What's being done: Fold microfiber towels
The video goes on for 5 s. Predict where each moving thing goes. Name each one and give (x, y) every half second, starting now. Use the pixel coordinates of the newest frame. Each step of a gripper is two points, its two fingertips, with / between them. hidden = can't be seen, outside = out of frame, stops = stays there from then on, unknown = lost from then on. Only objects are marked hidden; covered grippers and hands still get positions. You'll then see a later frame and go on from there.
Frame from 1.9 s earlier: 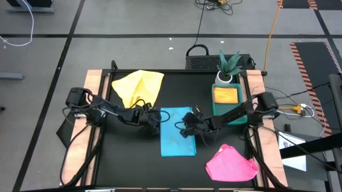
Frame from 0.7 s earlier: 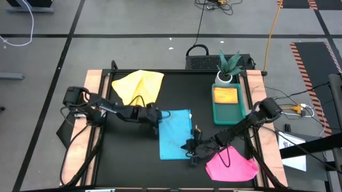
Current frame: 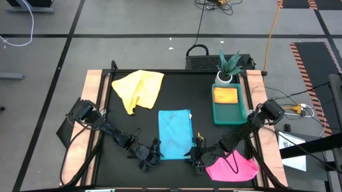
left gripper: (162, 159)/(160, 152) (162, 158)/(160, 152) (162, 157)/(160, 154) (161, 155)/(160, 153) (159, 151)/(159, 149) (159, 142)/(159, 140) (162, 128)/(162, 126) (163, 127)/(163, 124) (164, 125)/(164, 123) (165, 124)/(165, 122) (166, 123)/(166, 120)
right gripper: (188, 162)/(190, 155) (188, 162)/(192, 155) (191, 159)/(193, 155) (192, 156)/(193, 153) (192, 152)/(192, 150) (191, 145)/(192, 142) (192, 133)/(193, 131) (193, 131)/(194, 129) (194, 129)/(195, 127) (193, 133)/(194, 129) (190, 139)/(192, 133)

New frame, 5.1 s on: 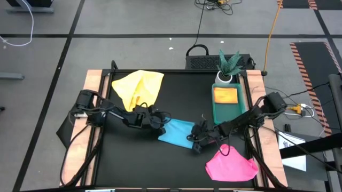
blue microfiber towel: (178, 134) (178, 136) (179, 135) (178, 136) (178, 136) (178, 136) (178, 137) (177, 137) (175, 138) (173, 141) (173, 141)
left gripper: (167, 123)/(166, 120) (167, 126)/(167, 123) (167, 127)/(167, 122) (163, 137)/(163, 131) (162, 139)/(162, 135) (165, 131)/(164, 126) (163, 130)/(163, 126) (162, 133)/(162, 130) (159, 141)/(158, 137) (162, 140)/(161, 135) (170, 129)/(169, 124)
right gripper: (189, 140)/(191, 134) (188, 136)/(190, 131) (191, 134)/(193, 130) (191, 135)/(192, 130) (187, 134)/(189, 129) (187, 144)/(189, 140) (191, 148)/(192, 144) (190, 147)/(190, 144) (190, 142)/(190, 139) (188, 143)/(189, 140) (184, 146)/(185, 143)

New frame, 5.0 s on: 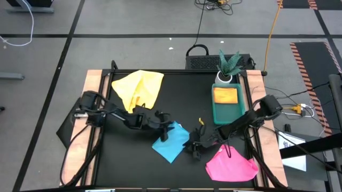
blue microfiber towel: (173, 141) (170, 136) (170, 136) (173, 134) (175, 134) (177, 135) (177, 135) (176, 140) (176, 142) (175, 145) (175, 145)
left gripper: (170, 129)/(169, 124) (167, 124)/(167, 121) (162, 132)/(162, 127) (161, 141)/(160, 138) (162, 150)/(161, 146) (166, 151)/(165, 148) (166, 142)/(165, 138) (166, 140)/(165, 137) (165, 143)/(164, 140) (165, 147)/(164, 144) (164, 147)/(163, 144)
right gripper: (184, 146)/(185, 143) (185, 147)/(186, 143) (176, 151)/(177, 146) (177, 149)/(179, 144) (176, 154)/(176, 148) (174, 158)/(175, 149) (175, 159)/(174, 149) (176, 162)/(175, 152) (178, 163)/(176, 155) (178, 161)/(177, 157) (174, 150)/(174, 147)

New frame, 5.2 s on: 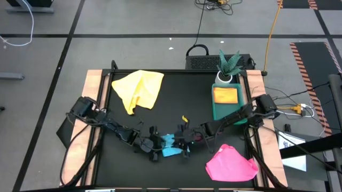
blue microfiber towel: (175, 145) (174, 141) (174, 140) (174, 139) (174, 138) (173, 137) (173, 138) (173, 138) (172, 137) (171, 135) (171, 133)
left gripper: (164, 146)/(162, 143) (161, 145)/(160, 142) (162, 145)/(161, 141) (163, 145)/(161, 140) (164, 144)/(162, 138) (165, 142)/(163, 137) (164, 142)/(162, 138) (163, 140)/(162, 136) (163, 137)/(162, 133) stops
right gripper: (172, 145)/(173, 142) (171, 140)/(172, 138) (171, 137)/(172, 134) (171, 134)/(172, 132) (171, 133)/(172, 131) (173, 132)/(174, 129) (177, 134)/(178, 130) (182, 137)/(182, 132) (181, 137)/(183, 133) (179, 135)/(180, 132) (178, 130)/(178, 127)

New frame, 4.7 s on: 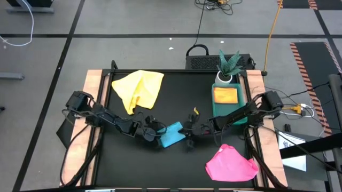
blue microfiber towel: (171, 134) (170, 132) (170, 133) (170, 132) (170, 132) (170, 131) (170, 131) (170, 132) (171, 136) (196, 114) (221, 96)
left gripper: (162, 136)/(161, 132) (161, 133)/(160, 130) (162, 135)/(161, 131) (161, 136)/(160, 132) (161, 134)/(160, 131) (164, 130)/(162, 126) (163, 130)/(162, 126) (160, 132)/(160, 126) (158, 133)/(157, 127) (156, 135)/(156, 129) (156, 135)/(156, 129)
right gripper: (178, 133)/(179, 130) (177, 127)/(178, 124) (175, 127)/(177, 124) (175, 132)/(178, 128) (175, 136)/(178, 131) (172, 145)/(170, 135) (172, 141)/(170, 131) (172, 138)/(171, 134) (174, 138)/(174, 136) (198, 117)/(197, 115) (215, 102)/(215, 100)

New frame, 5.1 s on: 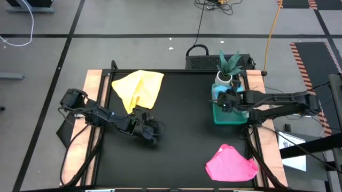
blue microfiber towel: (226, 93) (221, 100) (213, 102) (204, 103) (204, 109) (204, 114) (205, 118) (206, 121) (206, 121) (205, 123) (204, 123)
green plastic tray: (229, 104) (226, 105) (216, 106) (207, 107) (207, 111) (208, 115) (208, 118) (208, 119) (208, 118) (205, 120) (204, 121)
folded orange towel: hidden (223, 96) (212, 97) (202, 98) (201, 102) (203, 106) (203, 109) (203, 109) (203, 109) (199, 110) (198, 111)
left gripper: (156, 135)/(156, 129) (156, 135)/(156, 129) (156, 135)/(156, 129) (156, 135)/(156, 129) (156, 135)/(156, 129) (156, 135)/(156, 129) (156, 135)/(156, 129) (156, 135)/(156, 129) (156, 135)/(156, 129) (158, 135)/(158, 129) (172, 129)/(171, 122)
right gripper: (218, 100)/(218, 97) (211, 105)/(211, 102) (207, 106)/(207, 104) (202, 108)/(202, 105) (203, 114)/(203, 111) (204, 118)/(204, 115) (202, 126)/(204, 118) (202, 125)/(203, 116) (199, 121)/(201, 112) (199, 121)/(200, 112) (198, 118)/(200, 110)

